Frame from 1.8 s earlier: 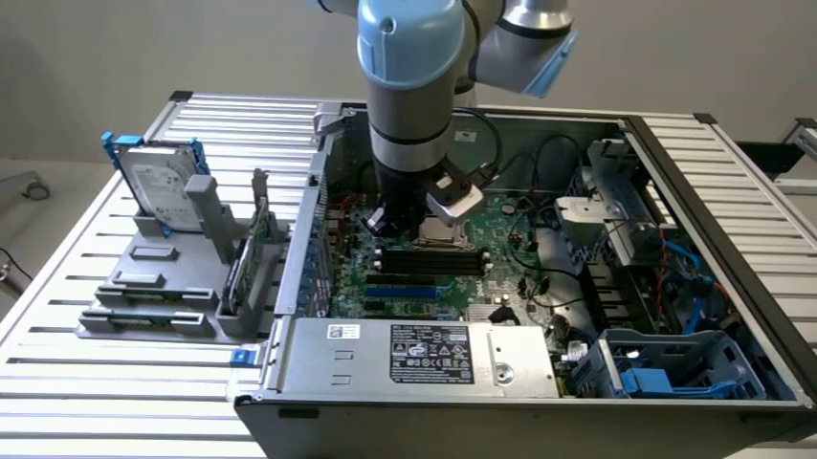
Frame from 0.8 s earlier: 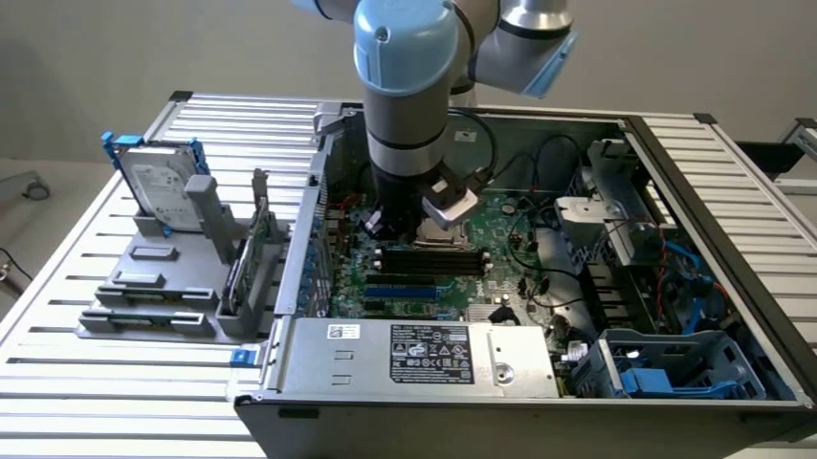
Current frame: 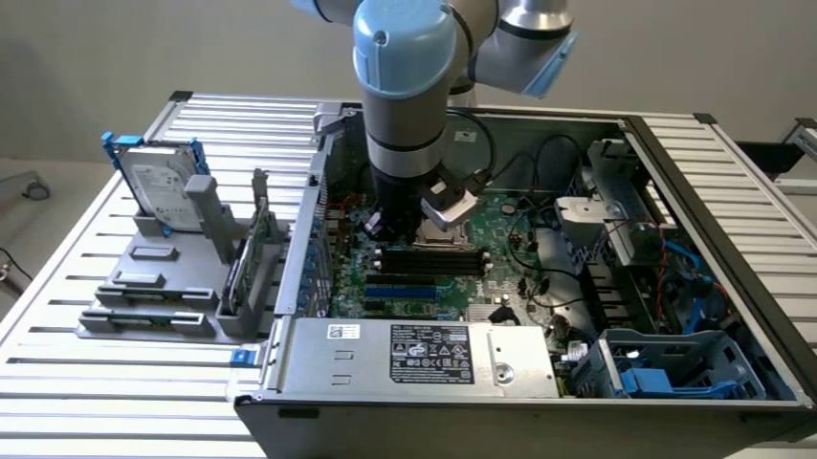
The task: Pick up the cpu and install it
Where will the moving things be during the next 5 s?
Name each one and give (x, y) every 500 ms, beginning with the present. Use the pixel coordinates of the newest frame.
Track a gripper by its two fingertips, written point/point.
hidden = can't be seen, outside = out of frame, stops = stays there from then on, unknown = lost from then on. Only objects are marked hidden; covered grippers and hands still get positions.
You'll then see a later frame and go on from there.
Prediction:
gripper: (408, 241)/(409, 240) (407, 241)/(408, 241) (407, 241)/(408, 241) (407, 240)/(408, 240) (408, 237)/(408, 237) (408, 234)/(408, 234) (408, 232)/(408, 232) (408, 231)/(408, 230) (409, 227)/(409, 227) (409, 221)/(410, 221) (411, 217)/(412, 217)

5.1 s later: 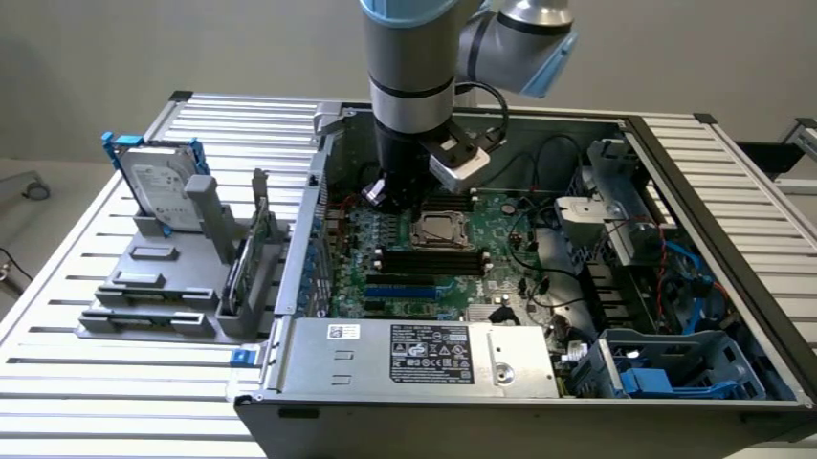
gripper: (413, 218)/(413, 218) (416, 224)/(416, 223) (415, 227)/(416, 227) (415, 229)/(415, 229) (414, 231)/(414, 230) (413, 232)/(413, 232) (412, 236)/(412, 236) (410, 238)/(410, 238) stops

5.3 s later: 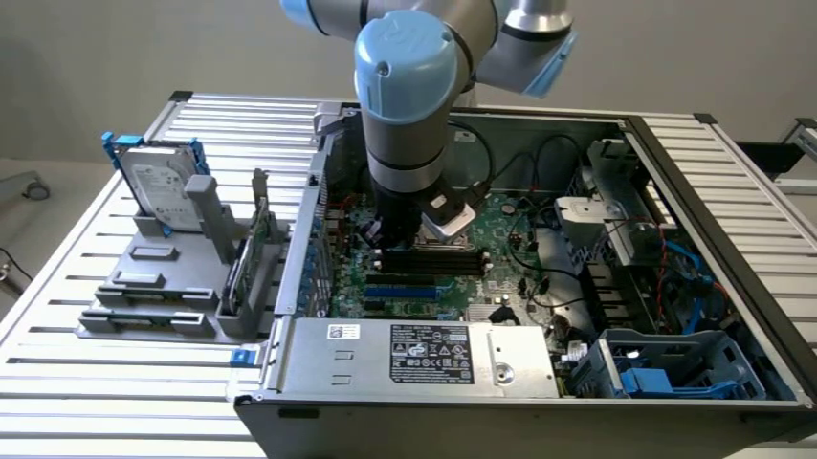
gripper: (407, 243)/(408, 243) (407, 243)/(408, 243) (407, 242)/(407, 241) (406, 239)/(406, 239) (404, 229)/(404, 229) (401, 224)/(401, 223) (399, 219)/(399, 219) (396, 218)/(396, 217) stops

